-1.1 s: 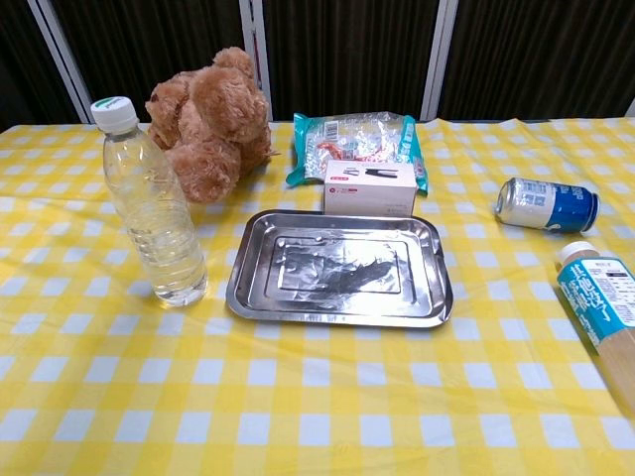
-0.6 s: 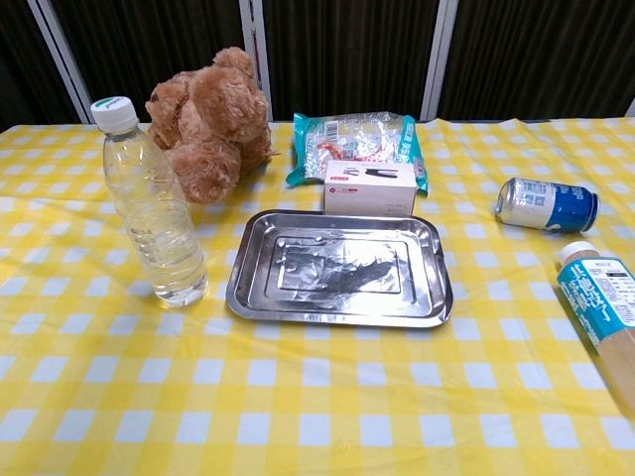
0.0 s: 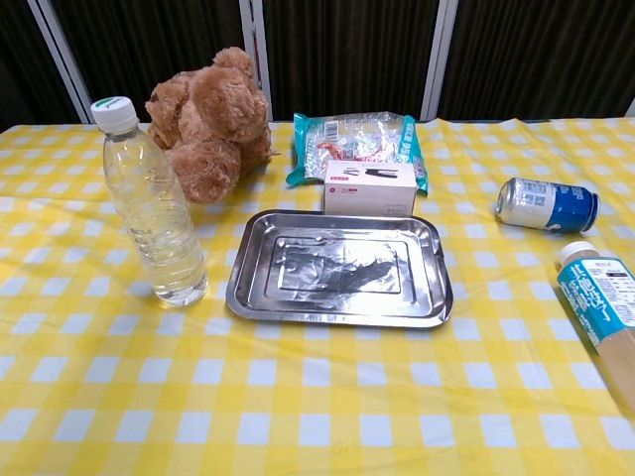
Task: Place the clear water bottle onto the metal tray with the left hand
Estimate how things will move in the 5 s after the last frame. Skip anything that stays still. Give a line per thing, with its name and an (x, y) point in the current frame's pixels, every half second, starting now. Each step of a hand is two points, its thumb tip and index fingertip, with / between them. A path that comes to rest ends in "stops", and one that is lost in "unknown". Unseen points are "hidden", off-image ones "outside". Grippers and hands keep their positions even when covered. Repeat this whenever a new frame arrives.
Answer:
clear water bottle: (154, 209) (154, 209) (155, 209) (161, 205) (167, 173) (220, 58) (164, 51) (150, 140) (151, 54) (88, 48) (148, 118)
left robot hand: outside outside (135, 260)/(146, 187) (188, 258)/(189, 197) (204, 210)/(200, 174) (259, 61)/(257, 24) (203, 63)/(195, 35) (190, 184)/(189, 149) (193, 74)/(202, 41) (126, 62)/(138, 33) (188, 160)/(193, 128)

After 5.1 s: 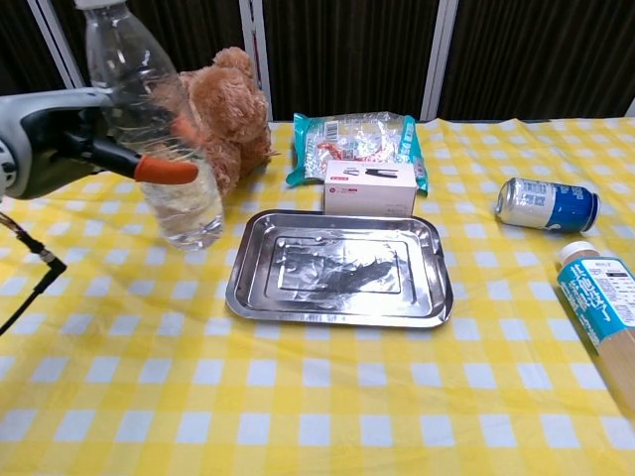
clear water bottle: (156, 127) (283, 136) (191, 112) (24, 105) (125, 129) (282, 142) (313, 171) (321, 199) (321, 204) stops
left robot hand: (196, 174)/(200, 141) (326, 183)/(322, 150) (230, 155)/(227, 121) (63, 136)/(71, 108) (167, 173)/(171, 142) (319, 192)/(311, 162) (345, 212)/(333, 186) (351, 237)/(335, 194) (298, 240)/(286, 159) (166, 224)/(180, 130) outside

